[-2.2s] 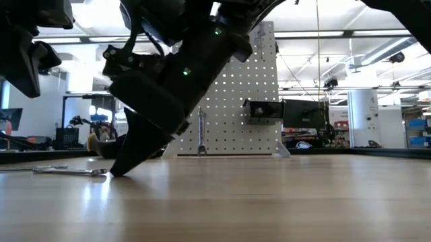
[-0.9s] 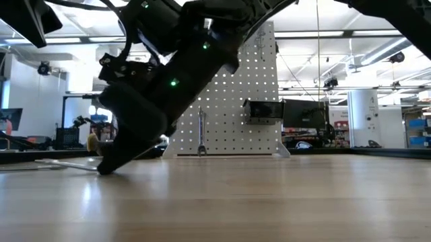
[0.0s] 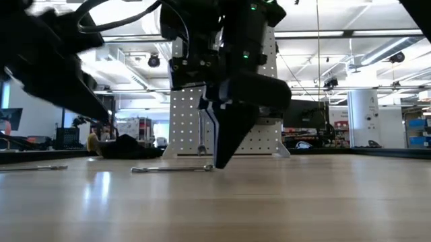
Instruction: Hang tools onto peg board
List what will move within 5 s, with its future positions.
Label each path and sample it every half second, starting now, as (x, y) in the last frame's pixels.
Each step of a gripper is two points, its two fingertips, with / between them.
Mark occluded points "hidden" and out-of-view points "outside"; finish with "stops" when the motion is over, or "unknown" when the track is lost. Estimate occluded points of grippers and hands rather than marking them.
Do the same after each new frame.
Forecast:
silver combination wrench: (172, 169) (184, 169) (193, 169) (195, 169) (199, 168) (203, 167) (229, 170) (258, 169) (258, 169) (273, 167) (284, 168)
robot's left gripper: (104, 116)/(102, 115) (140, 170)/(137, 173) (149, 189)/(149, 192) (151, 188)/(151, 190) (154, 187)/(155, 189) (161, 193)/(163, 195) (164, 193)/(167, 194) (176, 185)/(178, 187) (192, 185)/(194, 188) (207, 186)/(207, 186) (229, 196)/(229, 196)
robot's right gripper: (219, 163)/(219, 163) (226, 128)/(225, 128) (254, 152)/(257, 160) (245, 153)/(254, 166) (240, 168)/(249, 177) (219, 160)/(228, 169) (243, 170)/(245, 172) (280, 130)/(292, 140) (295, 154)/(313, 171) (299, 158)/(313, 171) (300, 159)/(313, 171)

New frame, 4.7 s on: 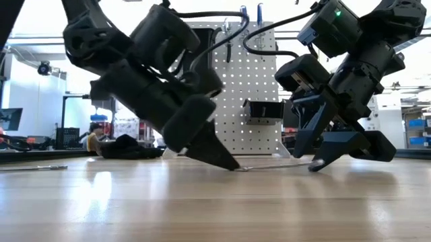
silver combination wrench: (279, 166) (287, 169) (287, 169) (287, 169) (286, 168) (285, 165) (287, 159) (297, 140) (298, 124) (290, 116) (286, 114)
robot's left gripper: (221, 194)/(221, 194) (229, 196)/(229, 196) (229, 198)/(229, 198) (229, 198)/(229, 198) (230, 197)/(230, 197) (230, 197)/(230, 197) (230, 195)/(230, 195) (206, 159)/(206, 159) (256, 108)/(257, 99) (276, 135)/(278, 131) (282, 124)/(283, 124)
robot's right gripper: (299, 158)/(312, 171) (338, 168)/(350, 177) (328, 155)/(343, 166) (330, 167)/(343, 176) (318, 165)/(328, 173) (316, 166)/(322, 170) (319, 156)/(320, 157) (326, 127)/(326, 127) (327, 110)/(327, 110) (312, 95)/(312, 95) (311, 93)/(310, 93)

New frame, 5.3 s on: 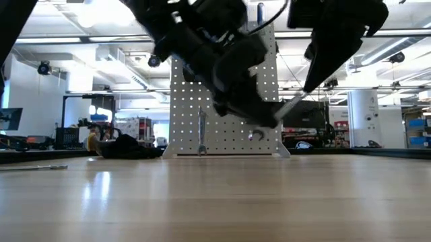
silver combination wrench: (281, 113) (209, 111) (201, 116) (197, 122) (199, 121) (197, 124) (197, 127) (201, 129) stops
robot's left gripper: (277, 126)/(277, 126) (217, 118)/(217, 118) (200, 123)/(200, 123) (197, 133)/(197, 133) (201, 128)/(201, 128) (198, 128)/(198, 128) (196, 134)/(197, 130) (182, 140)/(184, 127) (146, 145)/(144, 134) (54, 144)/(50, 142) outside
robot's right gripper: (307, 93)/(307, 93) (296, 33)/(298, 39) (303, 64)/(305, 67) (303, 63)/(305, 66) (304, 63)/(305, 66) (303, 63)/(305, 66) (302, 62)/(304, 67) (276, 89)/(278, 93) (244, 78)/(244, 82) (242, 84)/(242, 88) (243, 85)/(243, 88)

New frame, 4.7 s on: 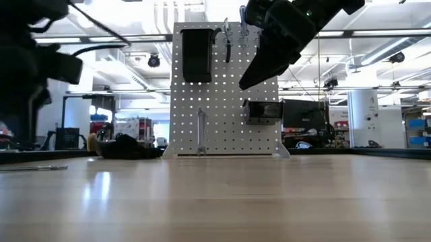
silver combination wrench: (28, 169) (28, 169) (91, 170) (153, 172) (178, 172) (178, 172) (187, 170) (199, 160) (205, 145) (209, 132) (205, 125)
robot's left gripper: (34, 140)/(29, 139) outside (1, 177)/(1, 177) (136, 143)/(136, 143) (147, 146)/(147, 146) (150, 181)/(150, 181) (173, 186)/(173, 186) (180, 189)/(180, 189) (182, 180)/(182, 180) (153, 130)/(153, 130) (157, 101)/(157, 101)
robot's right gripper: (242, 85)/(242, 88) (243, 85)/(243, 89) (253, 91)/(254, 93) (264, 96)/(264, 99) (237, 124)/(239, 134) (197, 141)/(203, 155) (182, 169)/(189, 178) (185, 179)/(190, 186) (201, 189)/(202, 189) (196, 120)/(196, 120) (205, 106)/(205, 106)

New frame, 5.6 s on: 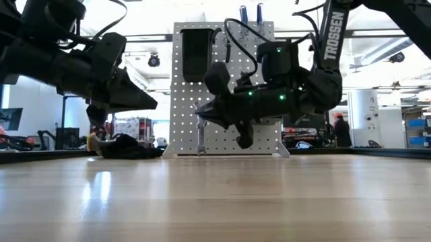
silver combination wrench: (200, 116) (203, 124) (202, 129) stops
robot's left gripper: (156, 106)/(156, 106) (156, 107)/(156, 107) (155, 109)/(156, 106) (154, 86)/(155, 80) (144, 53)/(144, 46) (147, 46)/(149, 41) (166, 30)/(167, 25) (122, 40)/(120, 35) (119, 43)/(118, 38) (128, 53)/(126, 48) (132, 71)/(130, 67)
robot's right gripper: (198, 112)/(198, 112) (202, 121)/(202, 121) (197, 124)/(202, 131) (214, 114)/(222, 127) (267, 63)/(268, 70) (274, 26)/(274, 26) outside outside (351, 9)/(351, 9) (347, 19)/(347, 19) (341, 45)/(341, 45)

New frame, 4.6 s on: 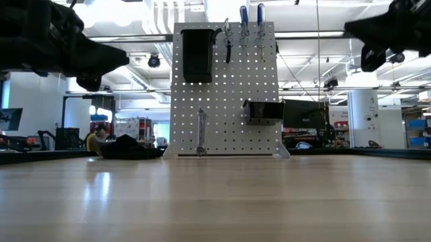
robot's left gripper: (128, 57)/(126, 53) (134, 70)/(131, 65) (131, 47)/(128, 42) (113, 17)/(108, 13) (125, 38)/(120, 33) (127, 79)/(123, 73) (127, 95)/(123, 89) (126, 109)/(122, 103) (123, 119)/(120, 114) (96, 20)/(89, 13) outside
robot's right gripper: (346, 22)/(346, 22) (341, 46)/(341, 46) stops

